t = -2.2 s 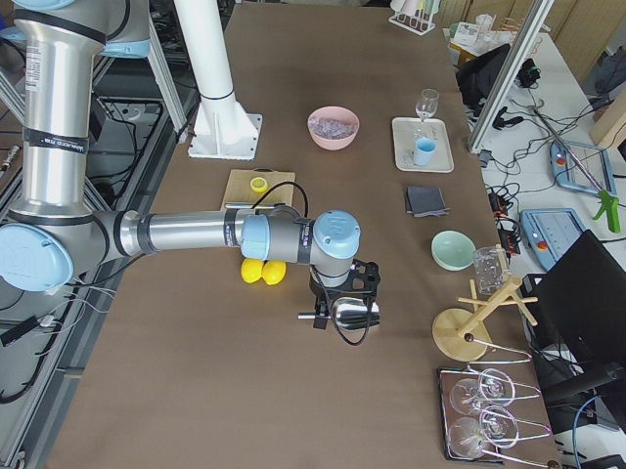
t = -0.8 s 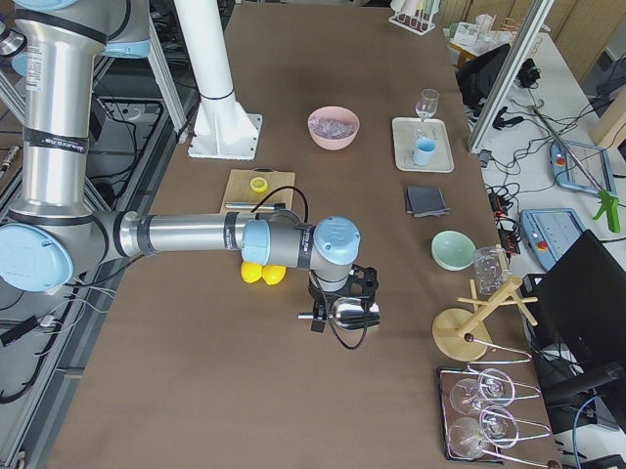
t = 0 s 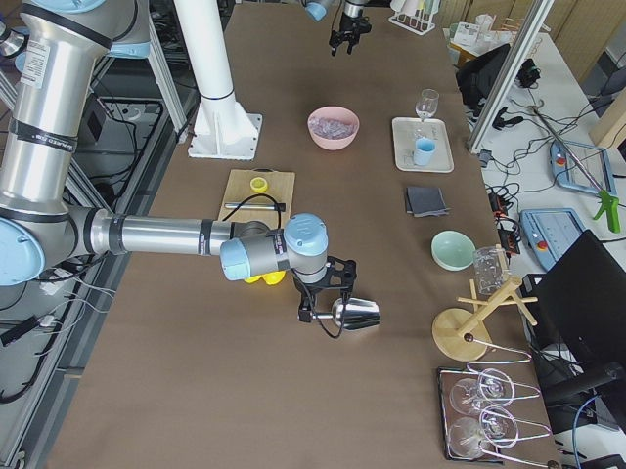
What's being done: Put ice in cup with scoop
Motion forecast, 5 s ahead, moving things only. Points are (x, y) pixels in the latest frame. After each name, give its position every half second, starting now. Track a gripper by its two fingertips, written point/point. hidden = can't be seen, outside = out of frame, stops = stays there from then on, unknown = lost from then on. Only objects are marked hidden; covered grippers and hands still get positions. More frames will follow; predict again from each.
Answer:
metal scoop: (348, 314) (348, 314) (348, 314) (348, 314) (348, 314) (348, 314) (349, 310) (352, 301) (356, 281) (365, 240) (370, 204)
robot's left gripper: (348, 57)/(333, 58) (343, 77)/(326, 76) (341, 93)/(321, 91) (335, 105)/(315, 105) (337, 111)/(317, 111) (342, 114)/(322, 115) stops
robot's right gripper: (315, 284)/(309, 316) (314, 280)/(305, 310) (310, 289)/(303, 319) (307, 296)/(303, 325) (309, 303)/(307, 330) (313, 303)/(311, 328) (312, 307)/(311, 325) (312, 312)/(312, 318) (318, 276)/(318, 282) (333, 234)/(334, 240) (337, 210)/(338, 215)

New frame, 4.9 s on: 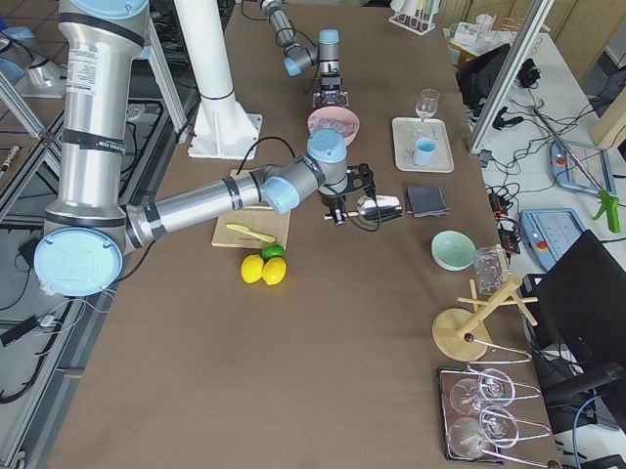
metal scoop: (372, 209) (366, 187) (360, 164) (353, 143) (339, 135) (335, 131) (334, 125) (337, 119) (334, 122) (332, 126) (332, 128)
robot's right gripper: (336, 215)/(338, 221) (332, 198)/(334, 203) (333, 182)/(336, 187) (333, 151)/(338, 154) (323, 141)/(328, 143) (316, 135)/(322, 136) (324, 128)/(330, 129) (331, 119)/(337, 120) (330, 124)/(336, 125) (327, 129)/(332, 130) (330, 132)/(335, 132)

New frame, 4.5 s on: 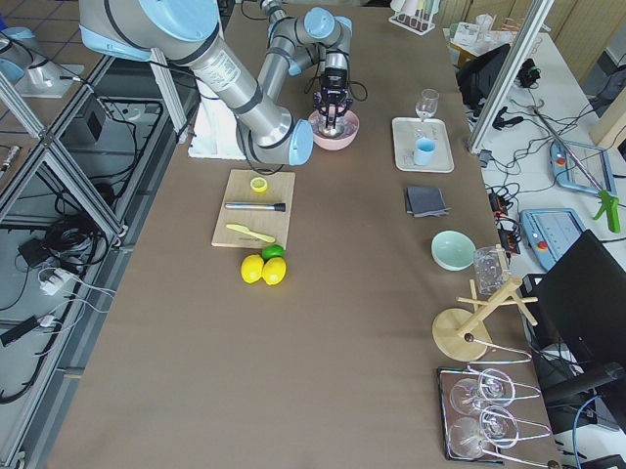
clear ice cube: (348, 128) (349, 128) (351, 127) (355, 126) (360, 125) (362, 126) (364, 127) (365, 129) stops
robot's right gripper: (327, 129)/(332, 130) (330, 132)/(335, 132) (329, 142)/(334, 142) (331, 149)/(336, 149) (332, 151)/(338, 152) (334, 153)/(340, 153) (336, 153)/(341, 154) (333, 151)/(338, 151) stops

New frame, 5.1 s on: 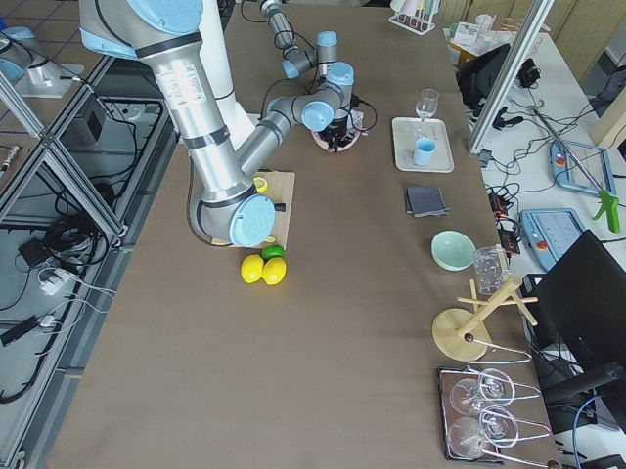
metal scoop: (344, 125) (354, 127) (375, 133) (396, 140) (417, 147) stops
robot's left gripper: (343, 121)/(322, 123) (342, 120)/(322, 121) (340, 117)/(320, 118) (339, 109)/(319, 111) (350, 93)/(331, 96) (371, 62)/(356, 69) (378, 35)/(366, 44) (378, 16)/(369, 25) (370, 5)/(365, 13) outside/(359, 1) outside/(353, 0)
robot's right gripper: (330, 149)/(335, 151) (334, 148)/(339, 151) (349, 156)/(353, 159) (377, 163)/(381, 167) (390, 163)/(393, 167) (390, 160)/(393, 163) (388, 157)/(392, 161) (387, 155)/(391, 159) (389, 153)/(393, 157) (392, 152)/(397, 155) (394, 150)/(398, 154)

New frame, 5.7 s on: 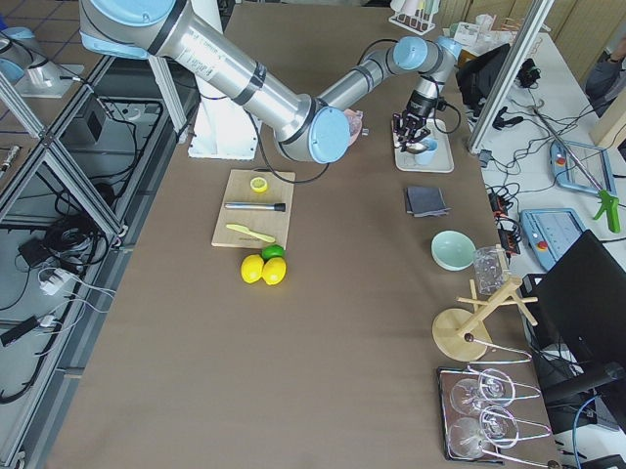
metal scoop: (415, 146) (415, 144) (400, 166) (385, 190) (368, 224) (352, 269) (349, 285) (346, 298) stops
robot's right gripper: (396, 149)/(401, 152) (397, 147)/(402, 150) (391, 150)/(396, 152) (362, 179)/(365, 183) (333, 226)/(334, 232) (314, 274)/(314, 280) (312, 287)/(312, 294) (311, 292)/(311, 300) (318, 282)/(317, 309) (317, 287)/(316, 319) (314, 297)/(312, 330)

